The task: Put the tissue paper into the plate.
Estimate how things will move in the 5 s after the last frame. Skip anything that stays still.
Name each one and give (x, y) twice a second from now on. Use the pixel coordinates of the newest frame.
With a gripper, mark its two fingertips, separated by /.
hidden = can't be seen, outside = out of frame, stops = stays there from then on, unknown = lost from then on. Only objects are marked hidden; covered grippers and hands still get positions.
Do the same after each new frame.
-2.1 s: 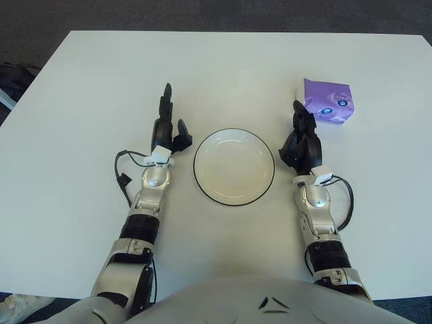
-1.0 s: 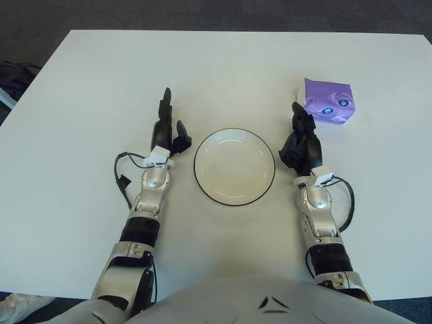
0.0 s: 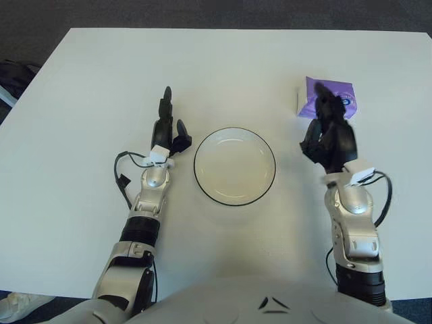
right gripper: (315, 120)/(317, 84) (342, 87)/(356, 37) (373, 15)/(406, 0) (344, 17)/(385, 0) (327, 54)/(344, 3) (319, 84)/(319, 28) (319, 85)/(313, 30) (323, 91)/(315, 40) (326, 95)/(315, 46) (329, 99)/(317, 53) (329, 102)/(313, 55)

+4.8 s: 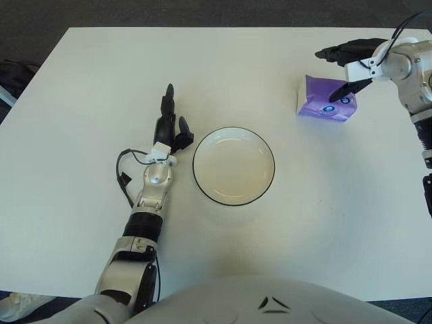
right gripper: (329, 101)/(315, 54) (327, 103)/(311, 57) (325, 110)/(310, 66) (319, 118)/(306, 76) (315, 119)/(304, 77) (315, 119)/(304, 77) (315, 118)/(304, 76) (313, 117)/(306, 74) (305, 116)/(308, 78) (302, 118)/(306, 82) (301, 120)/(301, 85)

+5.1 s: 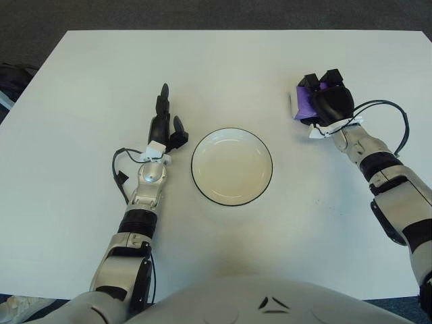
purple tissue pack: (319, 101) (315, 99) (305, 62) (290, 43) (275, 63) (251, 107) (238, 138) (232, 157) (231, 165) (232, 161) (229, 160)
left gripper: (176, 117)/(165, 84) (176, 116)/(165, 84) (176, 116)/(165, 83) (177, 116)/(166, 84) (176, 116)/(165, 84) (177, 115)/(166, 83) (179, 115)/(169, 83) (179, 115)/(170, 83) (176, 114)/(168, 83) (174, 113)/(165, 82) (184, 119)/(178, 85)
right gripper: (301, 121)/(300, 85) (299, 119)/(297, 83) (291, 86)/(291, 42) (278, 74)/(277, 15) (267, 95)/(261, 35) (255, 139)/(234, 81) (250, 166)/(216, 116) (249, 182)/(208, 139) (252, 189)/(205, 149) (252, 187)/(205, 150) (247, 183)/(200, 140)

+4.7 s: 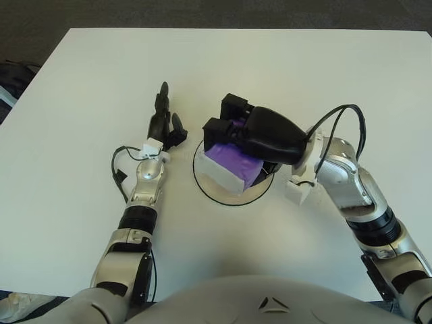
purple tissue pack: (233, 157) (227, 162) (226, 162) (228, 158) (229, 152) (232, 147) (234, 141) (238, 137) stops
left gripper: (174, 113)/(165, 82) (191, 122)/(187, 87) (192, 134)/(195, 96) (187, 138)/(190, 100) (182, 130)/(182, 95) (178, 124)/(175, 90) (175, 121)/(169, 87) (172, 119)/(165, 87) stops
right gripper: (252, 185)/(207, 148) (244, 182)/(195, 134) (242, 176)/(193, 123) (244, 167)/(198, 116) (244, 157)/(203, 107) (249, 133)/(216, 79) (258, 100)/(238, 43) (274, 72)/(267, 26) (291, 77)/(284, 42) (288, 99)/(282, 71) (286, 117)/(282, 91)

